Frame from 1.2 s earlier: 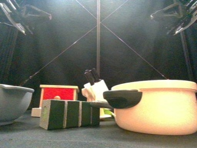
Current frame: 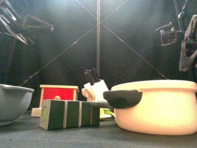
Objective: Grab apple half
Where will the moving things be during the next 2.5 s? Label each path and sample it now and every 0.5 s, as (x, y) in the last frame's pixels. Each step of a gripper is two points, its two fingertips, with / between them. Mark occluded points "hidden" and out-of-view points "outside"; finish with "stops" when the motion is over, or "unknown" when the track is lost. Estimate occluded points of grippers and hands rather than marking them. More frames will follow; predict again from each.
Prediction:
left gripper: (52, 29)/(34, 44) (49, 28)/(32, 44) (46, 28)/(30, 45) (44, 29)/(29, 46) (43, 31)/(28, 47) (42, 33)/(28, 48)
right gripper: (179, 84)/(195, 87) (183, 87)/(196, 88) (187, 89)/(196, 90) (184, 94)/(196, 94) (179, 99)/(194, 100) (177, 103)/(193, 104)

